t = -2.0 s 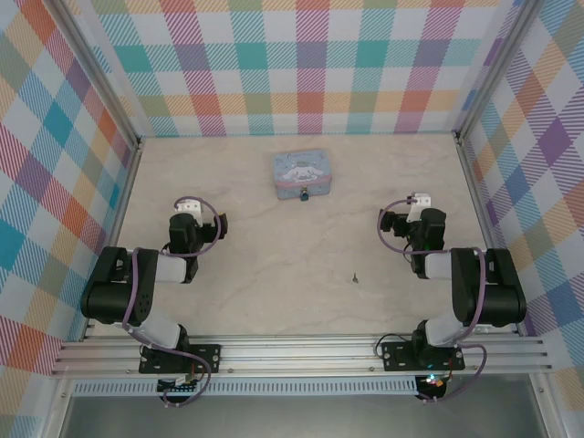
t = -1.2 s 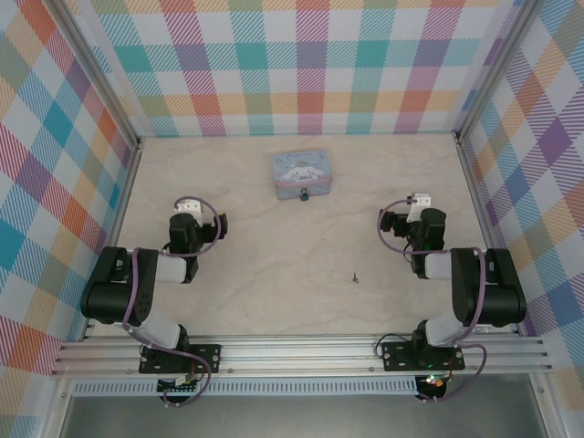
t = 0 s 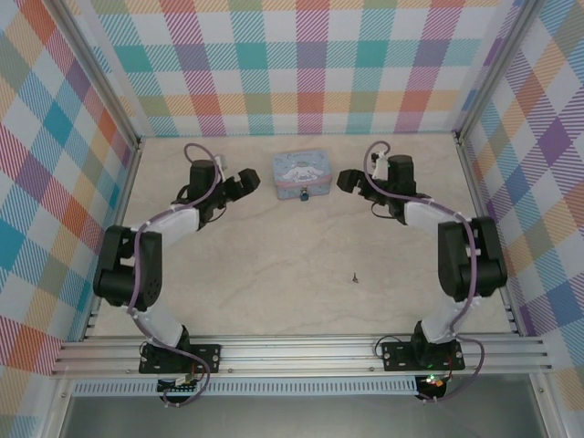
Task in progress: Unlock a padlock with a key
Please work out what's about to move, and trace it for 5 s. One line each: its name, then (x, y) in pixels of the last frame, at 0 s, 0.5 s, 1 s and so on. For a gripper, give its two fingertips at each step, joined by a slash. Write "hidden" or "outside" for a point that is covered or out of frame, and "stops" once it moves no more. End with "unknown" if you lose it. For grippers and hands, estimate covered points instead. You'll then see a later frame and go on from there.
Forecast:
blue and pink tin box: (302, 174) (302, 174) (300, 179) (295, 192) (290, 204) (288, 209) stops
small blue padlock: (304, 195) (304, 195) (301, 201) (292, 214) (284, 227) (281, 233) stops
robot's left gripper: (233, 187)/(255, 177) (265, 177)/(284, 166) (274, 177)/(293, 167) (261, 197)/(282, 188) (244, 187)/(269, 180) (234, 193)/(261, 189) (232, 192)/(258, 188) (231, 192)/(257, 188) (229, 193)/(255, 189) (246, 201)/(262, 187) (279, 209)/(280, 185)
robot's right gripper: (341, 175)/(363, 180) (323, 161)/(342, 168) (311, 168)/(328, 174) (298, 206)/(316, 209) (326, 223)/(349, 225) (352, 273)/(368, 275) (353, 277)/(364, 278) (358, 278)/(362, 278) (353, 270)/(353, 270) (337, 242)/(337, 242) (312, 195)/(312, 195)

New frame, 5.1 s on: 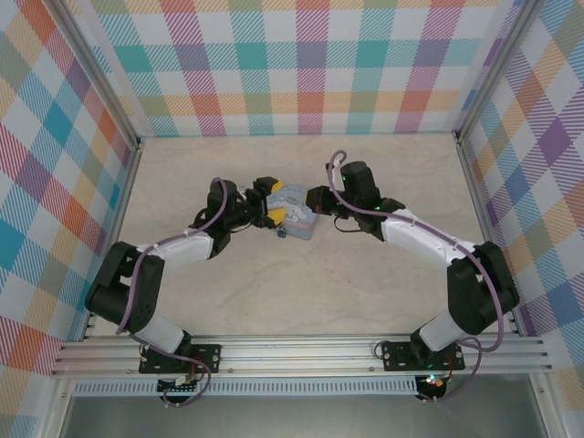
robot's left gripper: (284, 207)/(283, 185) (297, 207)/(293, 190) (298, 205)/(296, 194) (297, 200)/(296, 196) (297, 200)/(296, 198) (297, 200)/(297, 199) (294, 189)/(294, 189) (289, 164)/(289, 164) (293, 164)/(293, 164) (292, 163)/(292, 163) (292, 159)/(292, 159)
robot's right gripper: (306, 193)/(307, 193) (295, 194)/(295, 194) (292, 194)/(292, 194) (292, 195)/(293, 195) (294, 195)/(294, 195) (296, 198)/(296, 198) (306, 199)/(313, 200) (305, 182)/(311, 180) (290, 173)/(293, 170) (292, 179)/(296, 177) (293, 180)/(296, 177)

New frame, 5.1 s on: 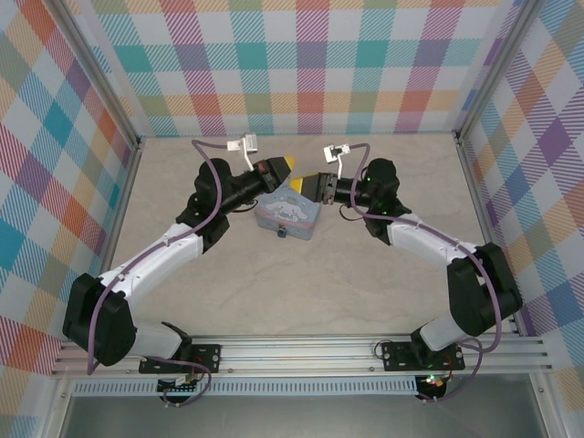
robot's left gripper: (292, 159)/(292, 159) (292, 160)/(292, 160) (291, 159)/(292, 159) (283, 161)/(289, 160) (259, 191)/(270, 188) (279, 202)/(286, 202) (288, 204)/(290, 204) (290, 199)/(290, 200) stops
robot's right gripper: (291, 178)/(294, 175) (286, 174)/(287, 173) (286, 171)/(286, 171) (292, 175)/(292, 175) (302, 206)/(302, 206) (290, 216)/(290, 216) (286, 210)/(286, 210) (287, 207)/(288, 206) (287, 205)/(288, 204) stops

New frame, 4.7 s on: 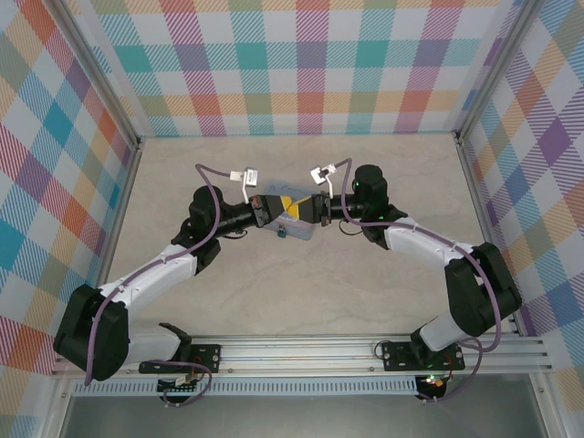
robot's left gripper: (290, 199)/(290, 199) (290, 198)/(290, 198) (283, 195)/(290, 196) (244, 215)/(259, 211) (254, 234)/(271, 238) (271, 229)/(286, 235) (276, 229)/(292, 238) (282, 227)/(296, 236) (284, 229)/(295, 233) (284, 230)/(291, 231) (287, 231)/(288, 231)
robot's right gripper: (288, 205)/(289, 204) (288, 202)/(289, 202) (291, 205)/(291, 204) (306, 207)/(306, 207) (303, 197)/(304, 197) (304, 200)/(304, 200) stops

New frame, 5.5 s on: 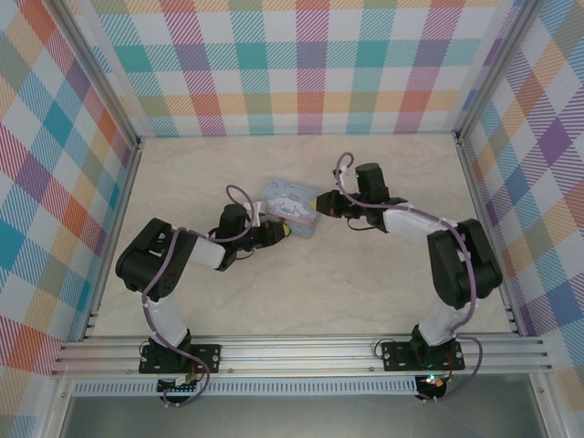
robot's right gripper: (313, 201)/(313, 201) (302, 237)/(303, 237) (302, 233)/(302, 233) (298, 209)/(298, 209) stops

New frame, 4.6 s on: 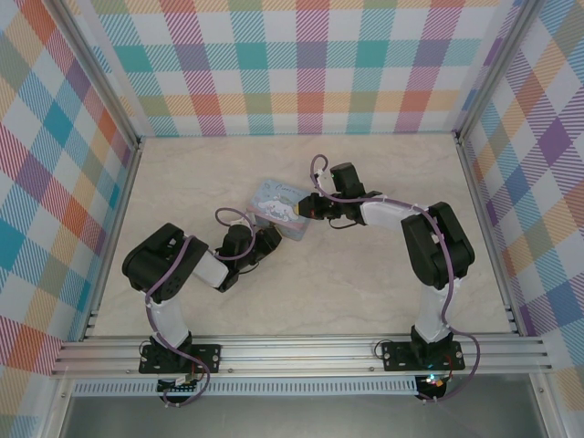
blue and pink tin box: (281, 209) (285, 210) (289, 212) (295, 213) (299, 214) (300, 212) (300, 212) (300, 212) (299, 210) (297, 204) (296, 201)
small blue padlock: (272, 229) (280, 227) (288, 226) (294, 223) (296, 221) (297, 219) (297, 218) (297, 217) (297, 215) (294, 211) (293, 207)
small metal key: hidden hidden hidden (305, 238) (307, 237) (305, 233) (304, 231) (304, 230) (304, 227) (302, 222) (301, 219)
robot's left gripper: (276, 234)/(280, 232) (276, 233)/(277, 232) (287, 231)/(288, 231) (298, 229)/(299, 228) (300, 227)/(301, 226) (301, 224)/(302, 224) (301, 224)/(302, 224) (301, 224)/(302, 223) (301, 221)/(302, 220) (300, 217)/(301, 217) (299, 212)/(299, 212)
robot's right gripper: (296, 207)/(297, 207) (299, 209)/(299, 209) (309, 228)/(309, 228) (309, 237)/(309, 237) (310, 239)/(310, 239) (307, 234)/(307, 234) (307, 233)/(307, 233) (308, 229)/(308, 229) (307, 227)/(307, 227) (306, 223)/(306, 223) (305, 217)/(305, 217)

